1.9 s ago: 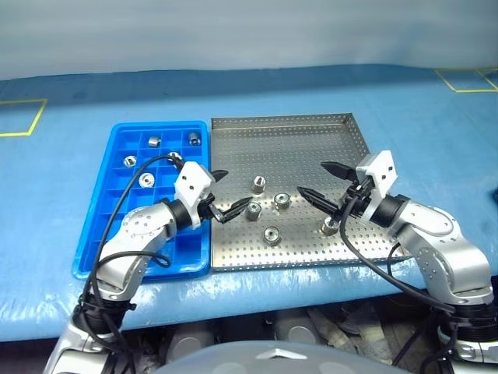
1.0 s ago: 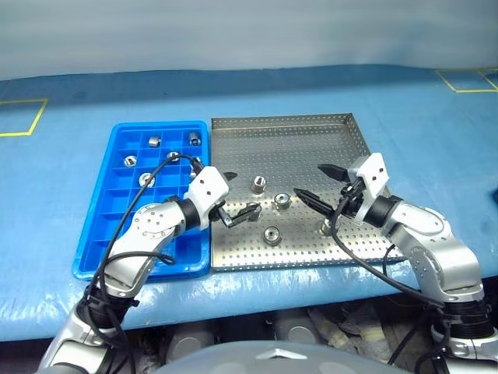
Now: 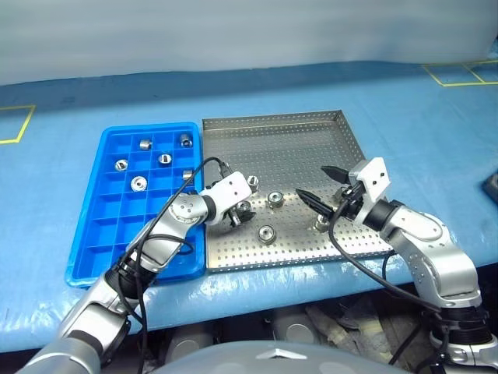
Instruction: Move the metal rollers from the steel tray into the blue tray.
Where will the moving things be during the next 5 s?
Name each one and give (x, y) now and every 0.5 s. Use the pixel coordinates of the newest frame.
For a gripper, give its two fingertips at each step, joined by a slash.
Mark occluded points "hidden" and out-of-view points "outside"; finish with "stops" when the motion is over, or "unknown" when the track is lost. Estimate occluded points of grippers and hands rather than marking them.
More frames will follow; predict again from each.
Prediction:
metal roller: (244, 209) (241, 207) (238, 192) (173, 181) hidden hidden hidden (123, 196) (112, 203) (108, 206) (107, 206)
metal roller: (252, 184) (252, 184) (252, 184) (258, 184) (270, 186) (274, 187) (273, 187) (264, 185) (253, 183) (248, 182) (246, 181)
metal roller: (266, 235) (266, 235) (266, 235) (271, 235) (280, 237) (284, 238) (284, 238) (276, 236) (267, 234) stops
metal roller: (275, 200) (275, 200) (275, 200) (281, 201) (292, 204) (296, 205) (296, 205) (286, 202) (276, 200) (272, 199) (272, 199)
metal roller: (322, 223) (322, 223) (322, 223) (328, 226) (340, 233) (344, 236) (343, 235) (334, 229) (324, 223) (320, 220) (320, 220)
left gripper: (236, 192)/(256, 212) (239, 196)/(253, 209) (239, 184)/(252, 195) (172, 174)/(188, 182) (122, 180)/(140, 185) (121, 184)/(139, 187) (126, 167)/(157, 173) (208, 162)/(237, 178) (238, 166)/(261, 182) (241, 173)/(256, 185) (241, 175)/(253, 185)
right gripper: (321, 167)/(295, 189) (321, 165)/(295, 187) (321, 161)/(295, 183) (291, 171)/(272, 198) (260, 183)/(248, 215) (254, 185)/(245, 219) (259, 182)/(248, 216) (285, 175)/(268, 208) (297, 175)/(277, 206) stops

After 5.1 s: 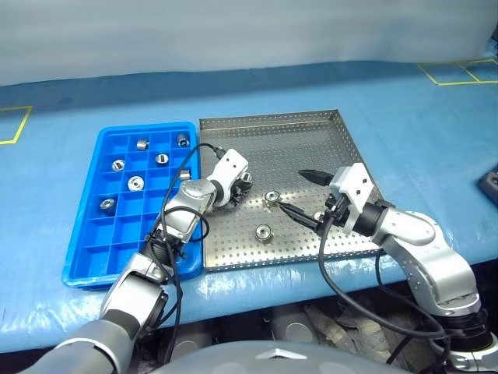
metal roller: (245, 181) (218, 168) (179, 166) (160, 191) (140, 216) hidden hidden (92, 260) stops
metal roller: (264, 233) (265, 233) (269, 235) (276, 236) (283, 238) (284, 238) (271, 234) (260, 231) (260, 231) (260, 226) (260, 221)
metal roller: (320, 220) hidden hidden hidden hidden (345, 236) (329, 227) (317, 219) stops
left gripper: (241, 175)/(252, 185) (213, 162)/(227, 172) (172, 159)/(192, 169) (150, 170)/(179, 179) (128, 180)/(166, 190) (164, 171)/(199, 188) (215, 190)/(243, 211) (254, 207)/(275, 229) (257, 217)/(273, 234) (257, 217)/(271, 232) (256, 213)/(268, 227)
right gripper: (297, 172)/(277, 203) (286, 179)/(267, 209) (271, 184)/(256, 215) (261, 186)/(250, 220) (252, 189)/(244, 224) (255, 183)/(246, 219) (284, 185)/(269, 217) (303, 190)/(282, 219) (299, 192)/(281, 221) stops

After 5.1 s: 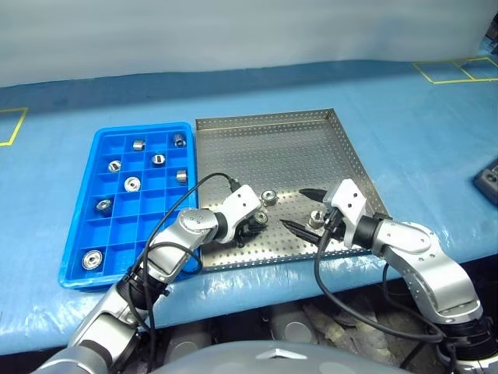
metal roller: (103, 207) (110, 203) hidden hidden hidden (131, 190) (130, 191) (129, 191) (135, 188) (141, 185) (142, 185)
metal roller: (260, 220) (212, 193) (179, 190) (166, 203) (155, 214) (153, 215) (152, 216) (151, 216) (156, 213) (160, 210) hidden
metal roller: (268, 198) (274, 199) (282, 201) (289, 203) (293, 204) (291, 203) (291, 203) (278, 189) (223, 173) (191, 182) (188, 185)
metal roller: (317, 219) hidden hidden hidden (340, 233) (339, 231) (337, 231) (337, 231) (342, 234) (346, 236) hidden
metal roller: hidden (347, 197) hidden hidden hidden hidden (362, 206) (362, 206) hidden (373, 215) (374, 216)
left gripper: (256, 212)/(268, 226) (207, 186)/(222, 200) (171, 177)/(193, 189) (153, 180)/(183, 190) (163, 183)/(196, 196) (226, 183)/(250, 209) (223, 184)/(246, 210) (195, 186)/(221, 211) (151, 197)/(183, 217) (150, 203)/(183, 222) (160, 195)/(193, 215)
right gripper: (298, 191)/(279, 220) (285, 196)/(271, 227) (276, 195)/(264, 228) (272, 191)/(262, 224) (274, 186)/(262, 217) (287, 184)/(271, 207) (292, 192)/(279, 207) (280, 181)/(267, 194) (224, 164)/(213, 180) (196, 166)/(187, 184) (203, 156)/(193, 174)

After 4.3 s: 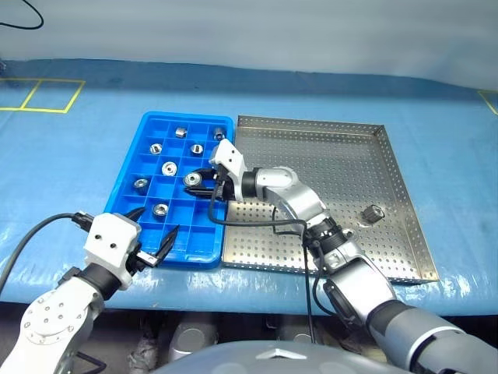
metal roller: (141, 185) (141, 185) (142, 184) (138, 186) (117, 198) (104, 205) (104, 205) (114, 200) (138, 187) (146, 183) (144, 183)
metal roller: hidden hidden hidden (120, 234) (103, 249) (93, 258) (93, 258) (101, 251) (121, 234) (128, 228) (126, 229)
metal roller: (192, 181) (189, 183) (187, 186) (181, 189) (162, 196) (152, 200) (152, 200) (160, 197) (181, 189) (189, 186) (187, 187)
metal roller: (346, 236) hidden hidden hidden (321, 221) (317, 219) (316, 209) (284, 199) (227, 203) (207, 209) (208, 216)
metal roller: (373, 214) (374, 215) (375, 217) (371, 214) (349, 200) (337, 193) (337, 193) hidden (378, 218) (377, 217) hidden
left gripper: (146, 207)/(179, 225) (156, 199)/(188, 218) (166, 191)/(198, 211) (191, 184)/(217, 206) (219, 182)/(242, 206) (231, 180)/(253, 206) (226, 180)/(248, 205) (196, 188)/(222, 209) (147, 211)/(179, 226) (145, 208)/(178, 222) (175, 185)/(205, 204)
right gripper: (192, 171)/(184, 189) (200, 161)/(190, 179) (207, 150)/(196, 168) (253, 155)/(240, 174) (306, 192)/(290, 208) (328, 207)/(310, 222) (321, 200)/(307, 212) (286, 191)/(276, 204) (226, 194)/(221, 210) (225, 185)/(218, 202) (273, 156)/(257, 172)

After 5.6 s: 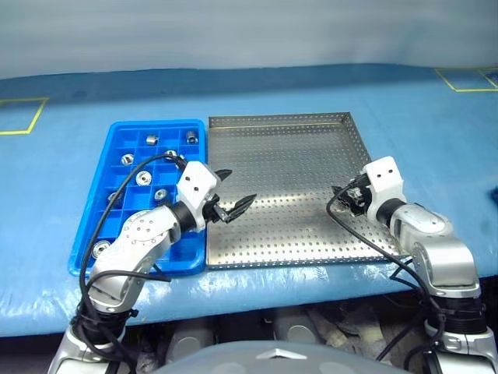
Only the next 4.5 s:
metal roller: (115, 199) (107, 203) (109, 203) (106, 205) (133, 189) (150, 180) (145, 182) (135, 187) (107, 203) (89, 216)
metal roller: (102, 250) (96, 256) (97, 255) hidden hidden (131, 225) (128, 227) hidden hidden (79, 272)
metal roller: hidden hidden hidden hidden (154, 214) (168, 206) (163, 207) (160, 209) hidden hidden
metal roller: (161, 196) (155, 199) (156, 199) hidden (177, 190) (191, 185) (187, 186) (184, 187) hidden hidden
metal roller: hidden hidden hidden hidden (198, 220) hidden hidden (201, 218) (180, 226) (167, 231)
metal roller: (349, 196) (343, 196) (346, 193) (316, 179) (217, 192) (176, 230) (174, 228) hidden (147, 253) (136, 261)
left gripper: (233, 171)/(257, 194) (233, 171)/(258, 195) (230, 175)/(254, 198) (199, 181)/(226, 202) (128, 214)/(162, 233) (104, 250)/(142, 261) (120, 231)/(158, 243) (160, 191)/(193, 208) (202, 166)/(227, 187) (209, 165)/(231, 188)
right gripper: (349, 181)/(331, 186) (352, 186)/(335, 196) (349, 185)/(335, 193) (313, 173)/(299, 181) (209, 182)/(201, 201) (165, 223)/(160, 245) (175, 205)/(165, 227) (232, 155)/(211, 178) (329, 168)/(302, 185) (324, 161)/(297, 182)

